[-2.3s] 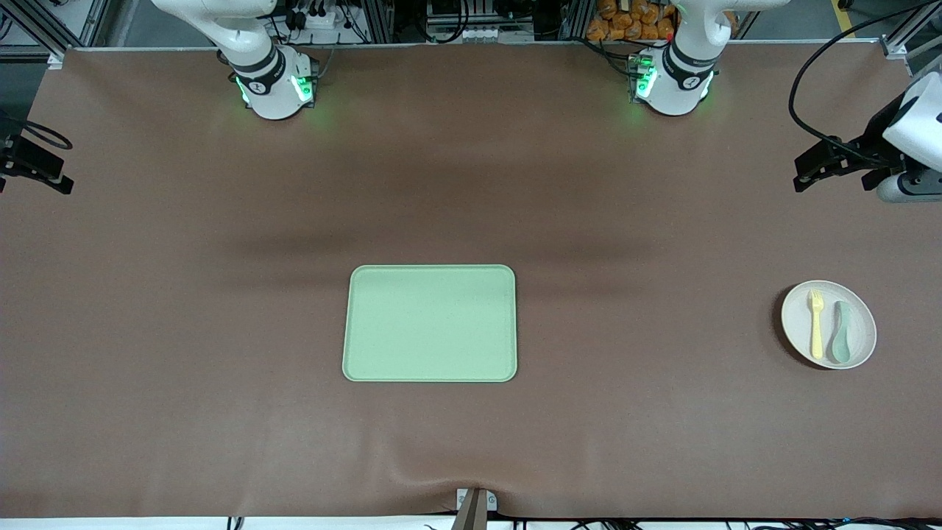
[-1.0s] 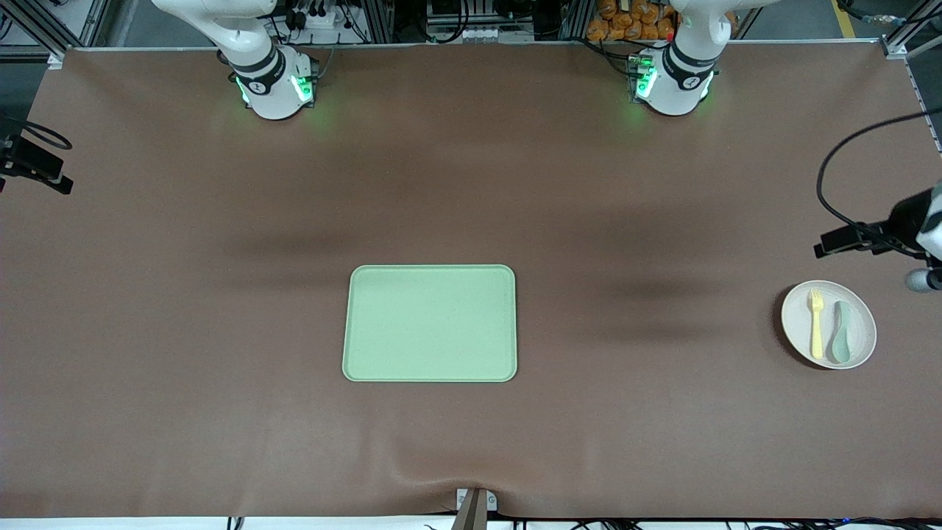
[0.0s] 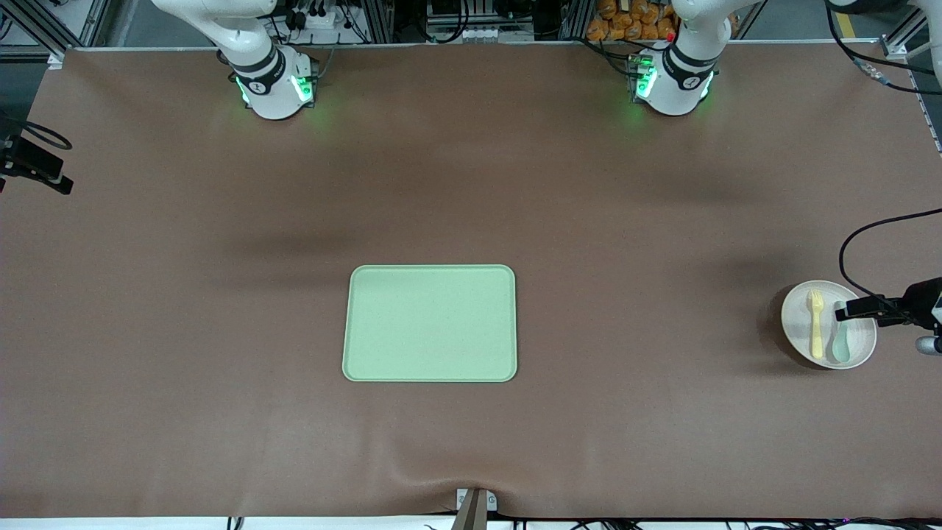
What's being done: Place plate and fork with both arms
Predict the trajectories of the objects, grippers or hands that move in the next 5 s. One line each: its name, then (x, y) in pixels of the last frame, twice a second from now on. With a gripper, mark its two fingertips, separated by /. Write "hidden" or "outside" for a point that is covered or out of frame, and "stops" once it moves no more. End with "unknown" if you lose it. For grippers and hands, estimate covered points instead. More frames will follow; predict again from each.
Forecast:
round beige plate: (829, 324) (829, 324) (829, 324) (829, 324) (829, 324) (829, 324) (829, 324) (829, 320) (830, 318) (824, 319) (803, 332)
yellow fork: (817, 324) (817, 324) (817, 324) (817, 324) (817, 324) (817, 324) (817, 324) (819, 318) (820, 315) (814, 317) (793, 331)
pale green spoon: (840, 333) (840, 333) (840, 333) (840, 333) (840, 333) (840, 333) (840, 333) (840, 330) (840, 329) (835, 330) (816, 343)
robot's left gripper: (839, 317)/(878, 321) (844, 320)/(880, 327) (862, 320)/(898, 327) (861, 322)/(888, 327) (863, 320)/(882, 324) (865, 319)/(879, 322) (866, 321)/(877, 324) (870, 323)/(873, 324) (872, 324)/(874, 325) (867, 324)/(869, 324) (852, 333)/(853, 333)

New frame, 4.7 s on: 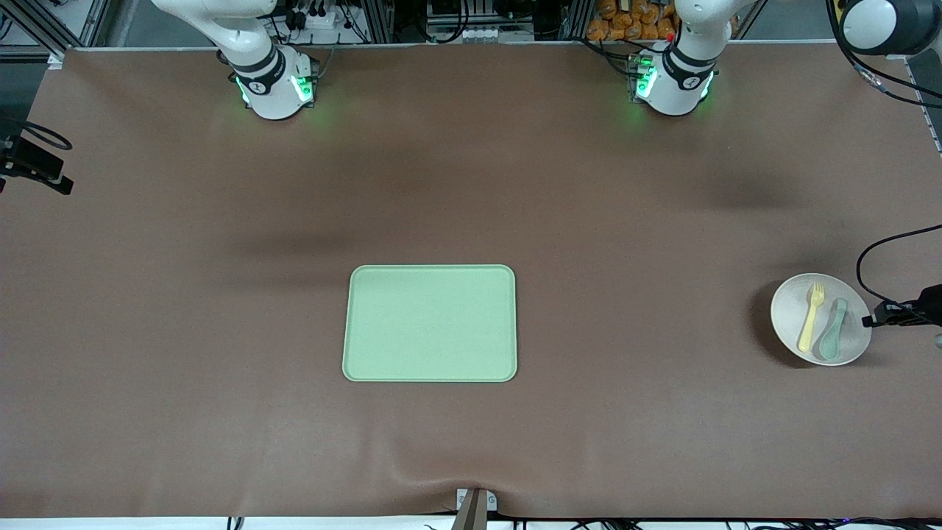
round beige plate: (821, 319) (787, 338) (711, 341) (634, 344) (557, 342) (489, 333) (450, 331) (438, 324) stops
yellow fork: (811, 318) (777, 336) (703, 340) (628, 344) (553, 342) (485, 333) (447, 331) (436, 326) stops
pale green spoon: (833, 330) (800, 348) (726, 350) (652, 353) (576, 349) (506, 337) (467, 335) (454, 330) stops
robot's left gripper: (866, 323)/(867, 324) (837, 341)/(838, 341) (791, 346)/(793, 346) (706, 345)/(708, 345) (598, 329)/(600, 328) (527, 318)/(528, 318) (487, 314)/(488, 313) (474, 307)/(476, 307) (478, 314)/(480, 313) (468, 317)/(487, 313) (494, 342)/(531, 330)
robot's right gripper: (4, 187)/(68, 189) (4, 188)/(67, 189) (4, 191)/(67, 192) (3, 194)/(67, 195) (4, 194)/(67, 195) (4, 194)/(68, 196) (4, 194)/(67, 196) (7, 196)/(70, 198) (60, 222)/(118, 220) (153, 258)/(205, 249) (258, 291)/(305, 281)

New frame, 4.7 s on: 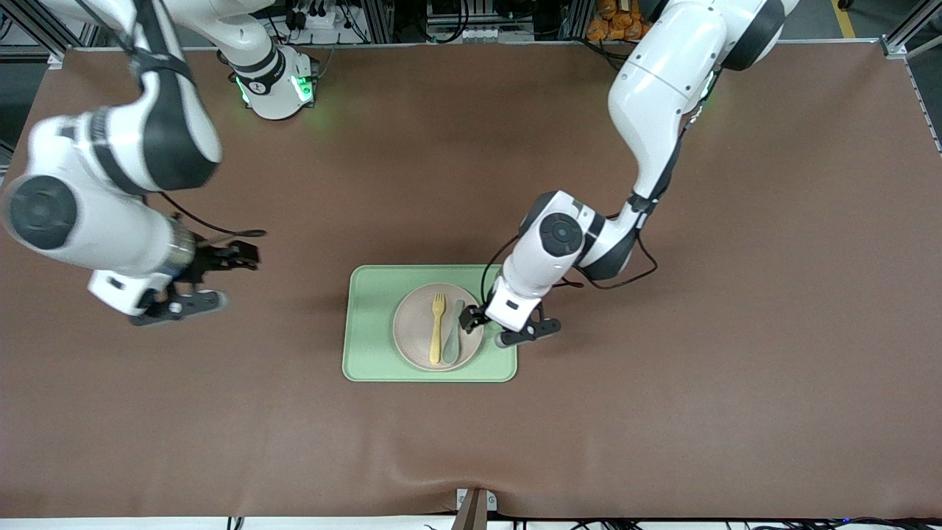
robot's left gripper: (469, 329)/(501, 321) (528, 355)/(568, 342) (614, 365)/(660, 354) (690, 361)/(739, 352) (747, 298)/(803, 290) (769, 207)/(831, 196) (797, 199)/(860, 192) stops
robot's right gripper: (205, 277)/(255, 265) (292, 304)/(338, 296) (349, 313)/(392, 313) (374, 319)/(415, 319) (393, 317)/(428, 317) (407, 313)/(440, 315) (412, 313)/(442, 315) (421, 308)/(448, 310) (422, 309)/(447, 310) (430, 310)/(441, 311) (429, 313)/(440, 314)

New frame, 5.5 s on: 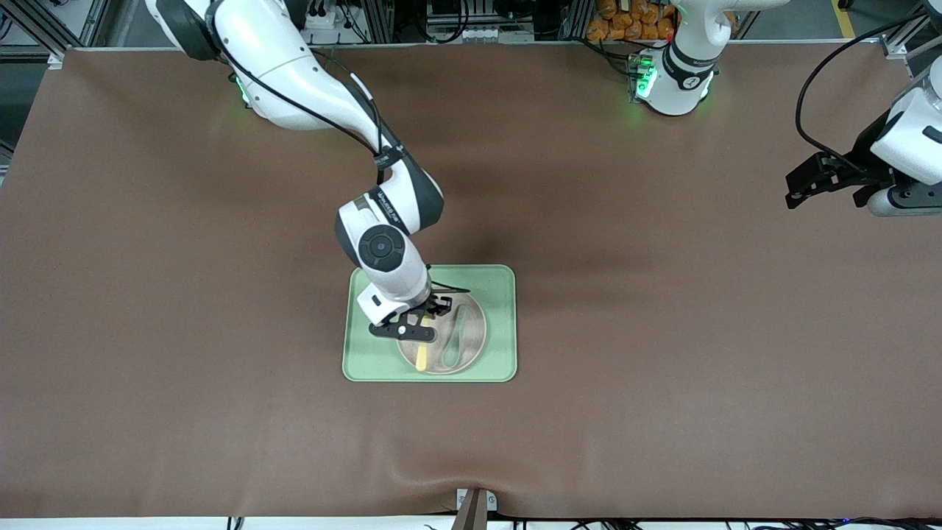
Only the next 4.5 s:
yellow fork: (424, 334) (369, 349) (368, 340) (368, 332) stops
robot's right gripper: (420, 314)/(432, 315) (365, 326)/(377, 327) (355, 316)/(367, 317) (363, 310)/(375, 311) (365, 310)/(376, 311) (350, 307)/(383, 310) (264, 310)/(307, 313) (113, 265)/(165, 265) (26, 202)/(89, 200) (13, 179)/(78, 179)

